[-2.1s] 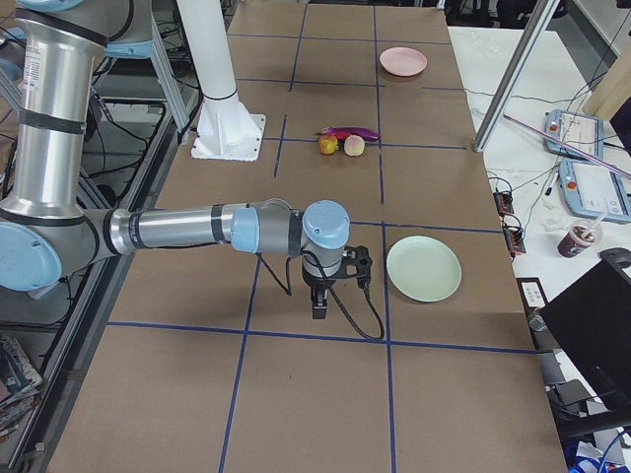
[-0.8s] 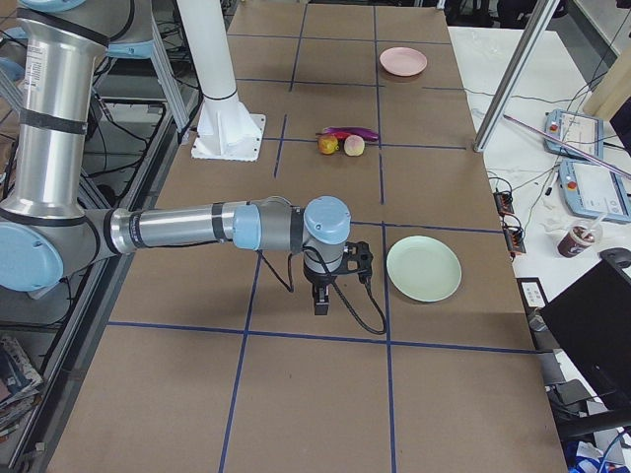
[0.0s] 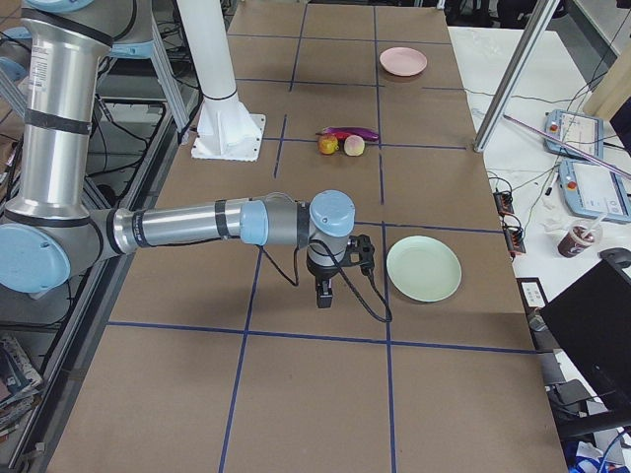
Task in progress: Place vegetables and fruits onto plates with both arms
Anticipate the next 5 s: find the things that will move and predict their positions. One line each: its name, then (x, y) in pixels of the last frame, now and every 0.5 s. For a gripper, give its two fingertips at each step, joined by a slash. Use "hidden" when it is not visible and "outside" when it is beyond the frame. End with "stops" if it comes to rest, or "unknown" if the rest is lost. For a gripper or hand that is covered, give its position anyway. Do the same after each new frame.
red-yellow pomegranate: (328, 145) hidden hidden hidden (328, 145) (328, 145) (330, 148) (335, 155) (339, 162) (361, 188) (394, 226)
robot's left gripper: outside outside outside outside outside outside outside outside outside (352, 11)/(347, 18) (353, 46)/(349, 52)
robot's right gripper: (318, 269)/(321, 302) (321, 240)/(327, 270) (339, 177)/(340, 202) (332, 134)/(325, 154) (329, 126)/(320, 142) (329, 130)/(320, 145) (333, 134)/(324, 148) (333, 134)/(326, 146) (334, 145)/(329, 156) (359, 177)/(359, 188) (393, 215)/(397, 227)

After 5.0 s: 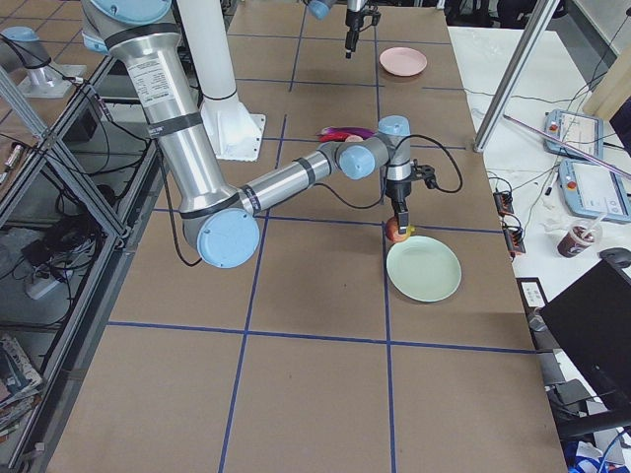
red-yellow pomegranate: (397, 230) (400, 245) (402, 261) (405, 273) (409, 274) (412, 274) stops
purple eggplant: (351, 133) (351, 133) (351, 133) (351, 133) (351, 133) (355, 127) (374, 100) (392, 74) (408, 51) (405, 50) (403, 48)
robot's left gripper: (352, 50)/(348, 56) (344, 86)/(340, 94) (336, 104)/(334, 113) (331, 120)/(330, 128) (327, 127)/(326, 134) (327, 129)/(327, 132) (353, 103)/(353, 105) (377, 71)/(378, 73) (387, 55)/(388, 58) (387, 52)/(388, 56) (386, 46)/(389, 58)
robot's right gripper: (396, 218)/(400, 231) (412, 248)/(417, 262) (415, 244)/(421, 264) (417, 226)/(421, 250) (414, 211)/(418, 236) (412, 192)/(412, 216) (387, 155)/(381, 178) (368, 141)/(361, 162) (357, 130)/(349, 150) (349, 127)/(341, 145) (353, 128)/(345, 145)

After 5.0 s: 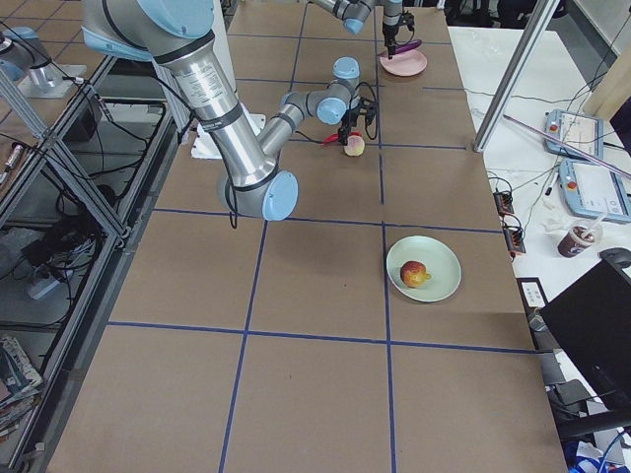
pale peach: (354, 146) (354, 146) (354, 146) (365, 155) (389, 175) (415, 211) (423, 232) (431, 251) (433, 262) stops
red chili pepper: (341, 138) (341, 138) (341, 138) (341, 138) hidden (341, 138) (341, 138) (341, 138) (344, 137) (365, 115) (387, 84)
robot's left gripper: (386, 46)/(389, 58) (386, 45)/(389, 58) (387, 45)/(390, 58) (384, 53)/(388, 64) (369, 80)/(371, 90) (356, 98)/(357, 108) (349, 112)/(349, 123) (346, 126)/(346, 138) (345, 133)/(345, 141) (367, 114)/(368, 117) (396, 70)/(398, 73)
robot's right gripper: (354, 128)/(346, 145) (355, 133)/(347, 149) (357, 137)/(349, 152) (360, 138)/(354, 151) (385, 159)/(382, 174) (418, 209)/(417, 224) (431, 245)/(431, 260) (433, 249)/(432, 264) (435, 239)/(435, 260) (428, 220)/(427, 243) (412, 218)/(408, 242)

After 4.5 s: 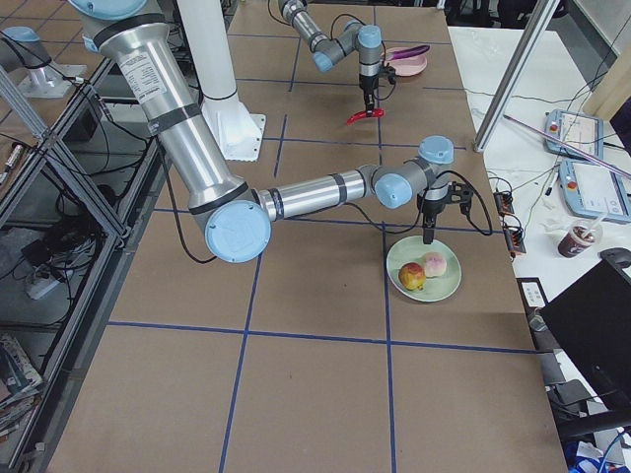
red chili pepper: (365, 115) (387, 85) (408, 55) (405, 58) (403, 60) stops
robot's left gripper: (366, 115)/(367, 118) (396, 71)/(398, 74) (406, 52)/(408, 56) (406, 49)/(409, 58) (404, 37)/(406, 48) (401, 9)/(399, 20) outside/(385, 1) outside outside outside outside
robot's right gripper: (429, 220)/(427, 243) (413, 218)/(409, 242) (408, 216)/(403, 240) (408, 208)/(403, 232) (414, 209)/(408, 234) (411, 233)/(409, 260) (382, 261)/(380, 292) (323, 275)/(323, 308) (313, 282)/(312, 316) stops

